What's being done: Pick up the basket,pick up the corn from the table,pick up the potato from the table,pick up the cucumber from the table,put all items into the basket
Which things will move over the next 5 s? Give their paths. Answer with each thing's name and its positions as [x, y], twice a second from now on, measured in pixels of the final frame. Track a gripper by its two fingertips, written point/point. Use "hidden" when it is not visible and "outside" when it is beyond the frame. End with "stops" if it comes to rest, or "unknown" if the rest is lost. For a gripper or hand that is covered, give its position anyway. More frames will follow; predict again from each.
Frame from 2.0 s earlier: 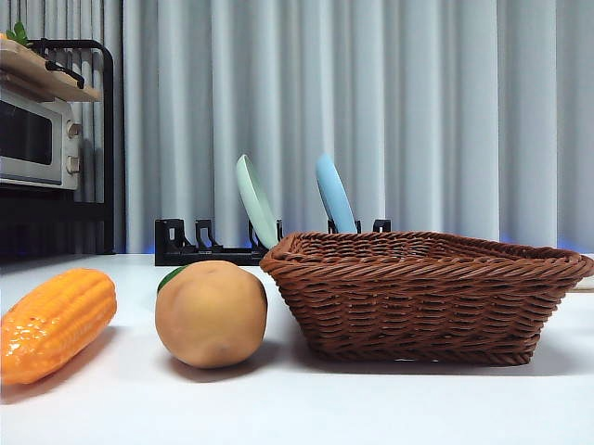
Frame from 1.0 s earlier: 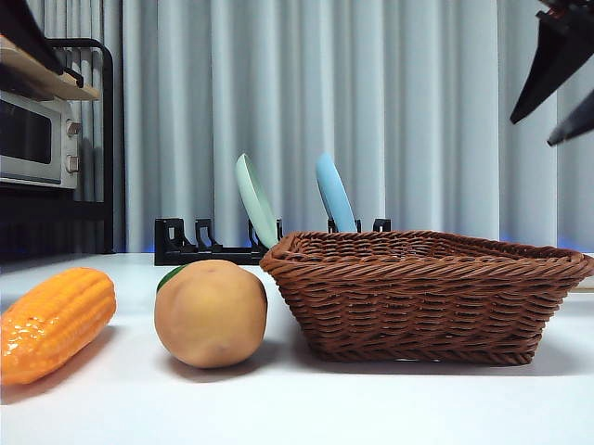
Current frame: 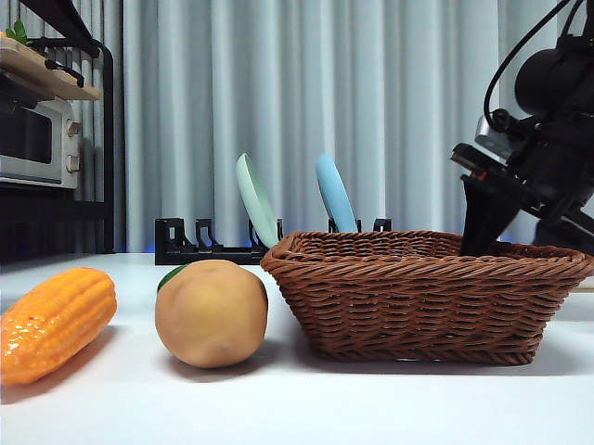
brown wicker basket: [427, 296] [441, 295] [460, 267] [479, 215] [484, 175] [483, 166] [481, 170] [469, 194] [440, 174] [422, 157] [425, 165]
green cucumber: [189, 285] [189, 285] [189, 285] [189, 285] [189, 285] [185, 284] [176, 241] [223, 63] [325, 22] [388, 85] hidden
left gripper: [36, 107]/[98, 56] [58, 142]/[119, 94] [127, 194]/[186, 168] [144, 236]/[205, 229] [155, 256]/[210, 253] [155, 286]/[196, 278] [162, 242]/[189, 239] [199, 65]/[232, 64] [302, 31]/[337, 24] [358, 109]/[406, 101] [327, 146]/[421, 128]
right gripper: [461, 264]/[518, 270] [471, 265]/[492, 266] [486, 230]/[507, 231] [516, 178]/[537, 178] [524, 137]/[545, 140] [520, 127]/[541, 131] [517, 129]/[538, 133] [507, 149]/[526, 152] [486, 136]/[503, 141] [472, 122]/[489, 129] [472, 125]/[490, 131]

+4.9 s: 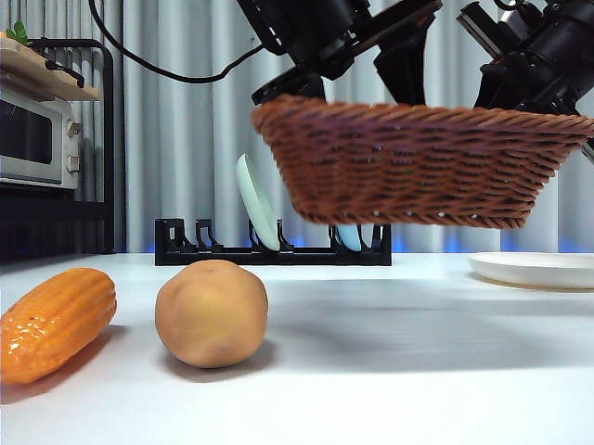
brown wicker basket: [420, 161] [442, 177] [447, 181] [447, 181] [471, 179] [470, 179] [435, 182] [394, 183] [375, 180] [356, 196] [330, 245]
orange-yellow corn cob: [55, 325] [55, 325] [55, 325] [55, 325] [397, 169] [396, 169] [351, 169] [311, 168] [293, 163] [276, 174] [264, 226]
round tan potato: [212, 314] [212, 314] [212, 314] [212, 314] [208, 312] [209, 228] hidden [298, 38] [306, 105] [306, 149] [307, 209]
left gripper: [327, 146]/[421, 128] outside [0, 190]/[108, 184] [2, 271]/[123, 263] [162, 337]/[273, 322] [163, 246]/[274, 230] outside [273, 73]/[343, 34] [271, 127]/[355, 106] outside outside
right gripper: [469, 122]/[486, 129] [485, 137]/[503, 142] [489, 140]/[507, 145] [489, 140]/[507, 145] [519, 145]/[536, 150] [519, 145]/[536, 150] [474, 142]/[492, 147] [431, 142]/[450, 146] [415, 139]/[435, 143] [406, 154]/[423, 158] [393, 207]/[408, 211]

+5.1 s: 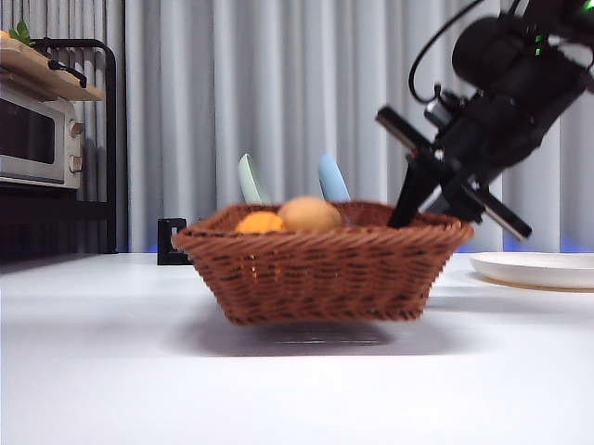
brown wicker basket: [323, 262] [327, 282] stops
orange-yellow corn cob: [263, 246] [269, 265] [272, 270] stops
round tan potato: [308, 227] [316, 250] [318, 256] stops
right gripper: [389, 227]/[404, 231] [392, 250]/[408, 254] [370, 244]/[450, 272] [406, 140]/[452, 170] [444, 73]/[468, 84] outside [587, 47]/[592, 56] [589, 54]/[592, 63] stops

